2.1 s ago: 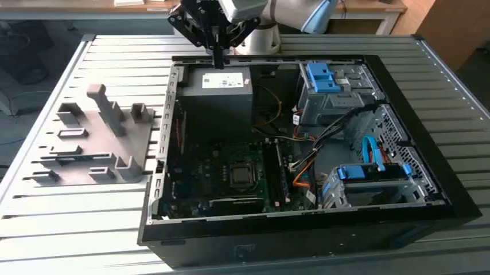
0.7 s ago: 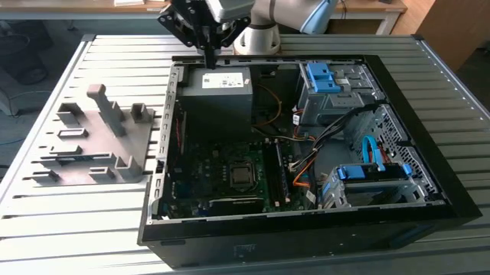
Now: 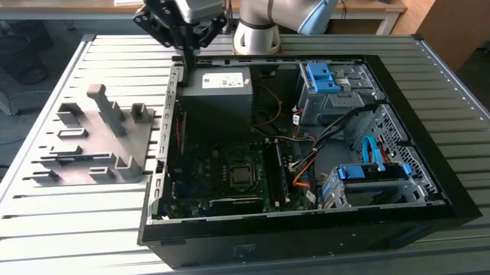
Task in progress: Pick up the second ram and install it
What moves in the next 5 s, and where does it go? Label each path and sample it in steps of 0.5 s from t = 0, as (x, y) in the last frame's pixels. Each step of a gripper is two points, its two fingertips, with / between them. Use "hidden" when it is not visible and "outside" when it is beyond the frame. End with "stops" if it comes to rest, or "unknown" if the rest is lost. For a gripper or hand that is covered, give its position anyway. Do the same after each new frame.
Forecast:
gripper: (194, 68)/(194, 68) (180, 68)/(180, 68) (167, 68)/(167, 68) (155, 69)/(155, 69) (141, 69)/(140, 69) (129, 69)/(129, 69) (118, 70)/(118, 70) (107, 70)/(107, 70) (98, 70)/(98, 70) (88, 70)/(88, 70) (78, 71)/(78, 71)

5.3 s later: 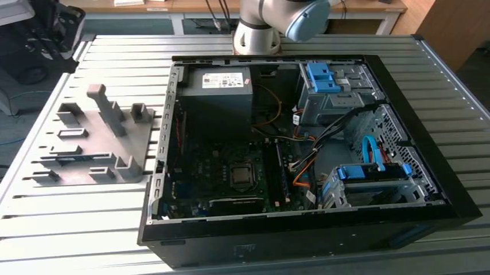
gripper: (72, 71)/(72, 71) (62, 72)/(62, 72) (55, 73)/(55, 73) (52, 75)/(52, 75) (50, 77)/(50, 77) (50, 80)/(50, 80) (52, 84)/(52, 84) (54, 88)/(54, 88) (52, 93)/(52, 93) (49, 98)/(49, 98) (48, 103)/(48, 103)

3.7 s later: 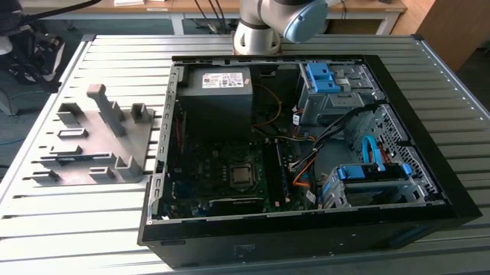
gripper: (54, 90)/(54, 90) (51, 95)/(51, 95) (48, 100)/(48, 100) (48, 104)/(48, 104) (42, 106)/(42, 106) (43, 110)/(43, 110) (46, 115)/(45, 115) (48, 120)/(48, 120) (50, 124)/(50, 124) (53, 127)/(53, 127) (55, 131)/(55, 131)

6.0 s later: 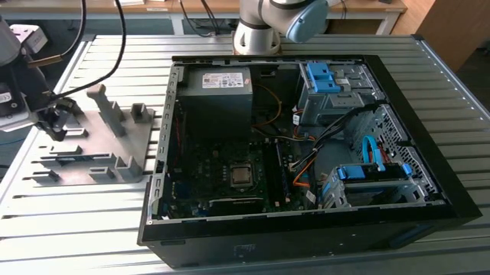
gripper: (60, 138)/(60, 138) (62, 142)/(62, 142) (64, 145)/(64, 145) (66, 148)/(66, 148) (68, 151)/(68, 151) stops

